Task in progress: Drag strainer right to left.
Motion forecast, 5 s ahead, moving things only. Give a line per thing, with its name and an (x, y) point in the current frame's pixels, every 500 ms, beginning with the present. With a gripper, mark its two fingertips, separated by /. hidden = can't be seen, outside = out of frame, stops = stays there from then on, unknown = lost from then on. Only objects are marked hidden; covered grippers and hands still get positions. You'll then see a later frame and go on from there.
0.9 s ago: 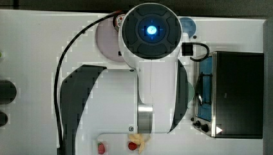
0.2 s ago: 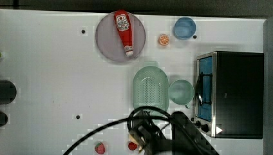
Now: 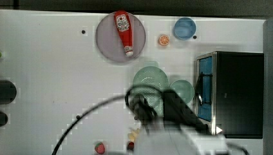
green oval strainer: (151, 92) (151, 92) (151, 92) (146, 94) (141, 95) (128, 97) (110, 97) (96, 98) (87, 99) (76, 98) (62, 98)
gripper: (166, 132)/(143, 105) (146, 107)/(136, 88) (141, 106)/(137, 89) (138, 100)/(136, 82) (132, 109)/(130, 92) (117, 105)/(117, 88) (97, 107)/(97, 90) (83, 104)/(83, 86) (73, 105)/(73, 87) (66, 105)/(68, 87) (49, 105)/(51, 87)

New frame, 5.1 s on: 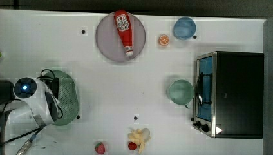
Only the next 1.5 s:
gripper: (47, 105)/(48, 88) (48, 108)/(47, 91) (66, 89)/(58, 70) (152, 69)/(134, 43)

